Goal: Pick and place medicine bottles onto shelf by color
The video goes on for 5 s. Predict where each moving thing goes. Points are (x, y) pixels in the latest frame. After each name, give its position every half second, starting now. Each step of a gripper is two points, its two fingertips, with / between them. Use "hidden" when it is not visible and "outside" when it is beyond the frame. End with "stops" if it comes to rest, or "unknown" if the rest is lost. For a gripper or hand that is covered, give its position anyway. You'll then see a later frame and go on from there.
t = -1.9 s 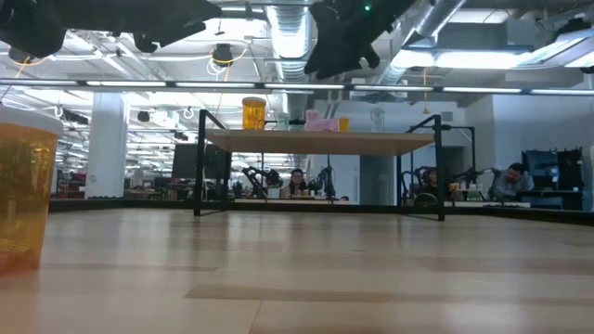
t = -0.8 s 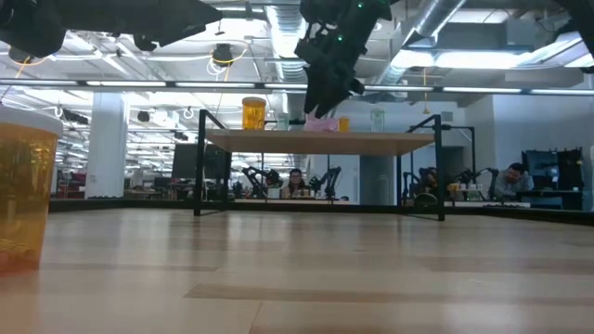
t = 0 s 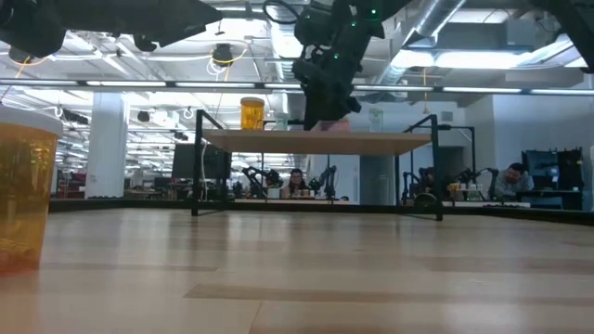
tall pink medicine bottle: (331, 125) (331, 125) (326, 120) (325, 85) (326, 66) (327, 53) (322, 26) (317, 4) stops
robot's left gripper: (207, 27)/(222, 16) (207, 27)/(222, 17) (207, 27)/(222, 17) (208, 31)/(223, 22) (208, 31)/(223, 22) (221, 24)/(232, 8) (281, 32)/(292, 10) (309, 13)/outside (312, 10)/outside (319, 15)/outside (320, 16)/(325, 5)
robot's right gripper: (307, 132)/(318, 138) (311, 134)/(321, 139) (311, 131)/(318, 134) (296, 75)/(302, 81) (318, 49)/(323, 57) (317, 43)/(322, 52) outside outside outside outside outside

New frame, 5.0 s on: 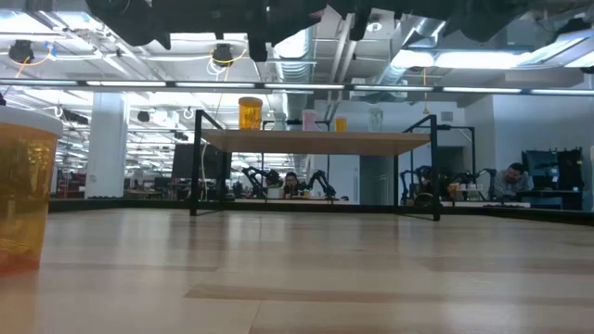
tall pink medicine bottle: (317, 3) (317, 2) (318, 3) (323, 15) (327, 31) (331, 61) (335, 90) (333, 94) (329, 81) (334, 84) (339, 92)
robot's left gripper: (320, 16)/(325, 5) (308, 23)/(311, 16) (303, 29)/(306, 23) (290, 48)/(298, 38) (251, 53)/(260, 45) (248, 50)/(258, 42) stops
robot's right gripper: outside outside outside outside (327, 27)/(335, 34) (328, 83)/(338, 87) (327, 87)/(336, 93) (319, 77)/(327, 84) (319, 63)/(328, 70) (323, 65)/(332, 70) (328, 72)/(336, 77)

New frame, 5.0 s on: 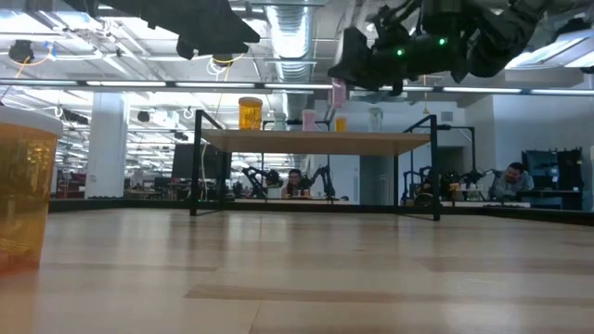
tall pink medicine bottle: (339, 92) (333, 92) (315, 67) (293, 89) (288, 109) (288, 115) stops
robot's right gripper: (328, 72)/(336, 77) (323, 71)/(330, 77) (308, 38)/(315, 46) (279, 65)/(288, 71) (277, 93)/(286, 98) (277, 104)/(287, 109) (277, 103)/(289, 109) (276, 96)/(291, 104) (292, 48)/(305, 60) outside outside

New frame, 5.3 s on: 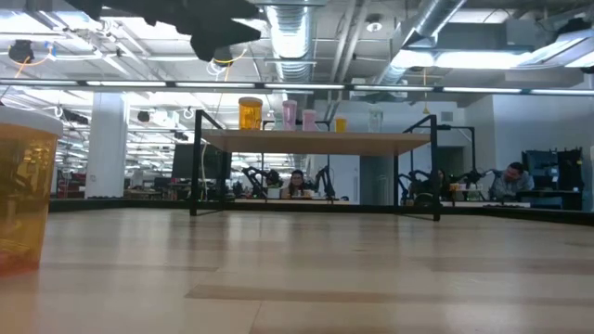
robot's left gripper: (260, 37)/(260, 19) (193, 28)/outside (214, 14)/outside outside outside outside outside outside outside stops
robot's right gripper: outside outside outside outside/(394, 27) outside/(574, 78) outside outside outside outside outside outside

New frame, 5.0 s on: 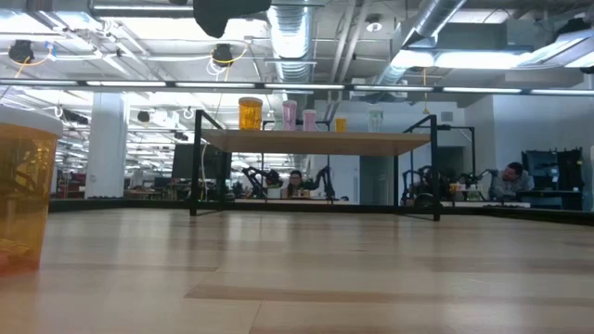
slim amber medicine bottle: hidden hidden hidden hidden hidden (580, 88) (407, 76) (406, 101) (399, 107) (387, 108) (400, 103)
robot's left gripper: (269, 2)/outside (268, 6)/outside (268, 6)/outside (267, 7)/outside (267, 8)/outside (267, 8)/outside (266, 11)/outside (266, 11)/outside (270, 18)/outside (265, 25)/(254, 3) (262, 30)/(250, 9)
robot's right gripper: outside outside outside outside outside outside/(584, 75) (412, 61)/(411, 67) (408, 90)/(410, 93) (402, 97)/(402, 100) (387, 98)/(388, 101) (395, 77)/(396, 82)

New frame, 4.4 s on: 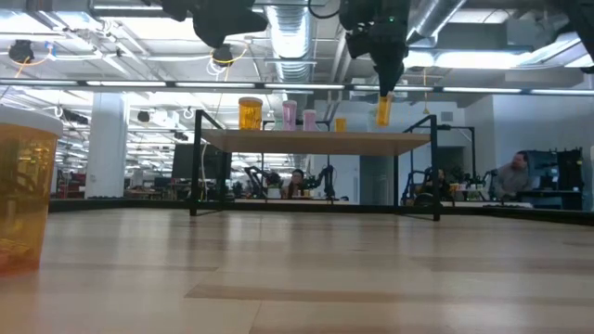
slim amber medicine bottle: (384, 109) (397, 104) (410, 99) (404, 117) stops
robot's left gripper: (265, 25)/(254, 3) (262, 31)/(250, 10) (269, 15)/outside (266, 21)/outside (266, 22)/outside (266, 22)/outside (266, 21)/outside (266, 22)/outside (266, 22)/outside stops
robot's right gripper: (387, 97)/(388, 101) (388, 84)/(389, 90) (414, 84)/(414, 89) (405, 113)/(405, 116) (396, 104)/(397, 109) (401, 103)/(403, 109) (412, 97)/(414, 104) (425, 49)/(430, 60) outside/(467, 17) (592, 47)/(546, 73) outside/(566, 76)

